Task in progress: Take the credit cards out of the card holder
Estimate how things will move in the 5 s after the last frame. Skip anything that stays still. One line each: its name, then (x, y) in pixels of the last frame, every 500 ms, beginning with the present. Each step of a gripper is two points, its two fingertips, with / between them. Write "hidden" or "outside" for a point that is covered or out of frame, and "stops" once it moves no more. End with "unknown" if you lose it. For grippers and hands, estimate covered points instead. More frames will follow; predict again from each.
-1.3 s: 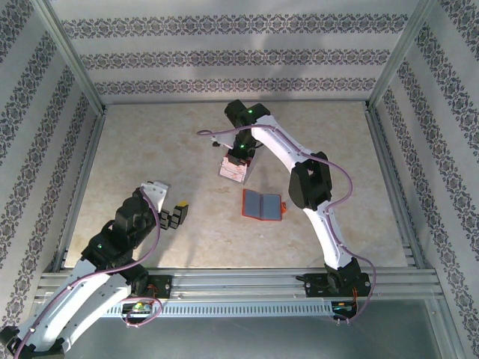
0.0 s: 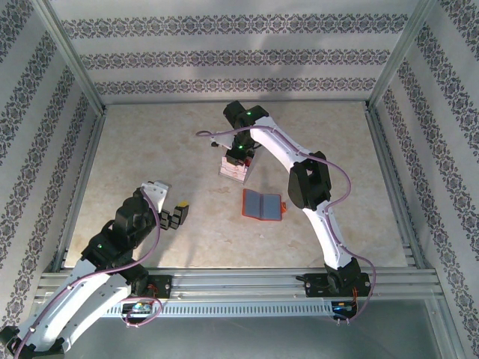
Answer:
robot's left gripper: (157, 190)/(185, 202) (158, 190)/(185, 203) (158, 190)/(185, 202) (158, 188)/(186, 199) (156, 182)/(184, 192) (153, 179)/(182, 189) (151, 179)/(181, 188) (148, 180)/(177, 186) (139, 178)/(167, 179) (136, 178)/(163, 178) (143, 174)/(169, 176)
robot's right gripper: (234, 162)/(234, 162) (233, 164)/(234, 161) (233, 162)/(235, 158) (244, 159)/(249, 151) (271, 168)/(286, 153) (297, 170)/(323, 160) (304, 177)/(331, 173) (310, 177)/(336, 177) (305, 167)/(330, 166) (305, 165)/(329, 164) (308, 163)/(333, 163)

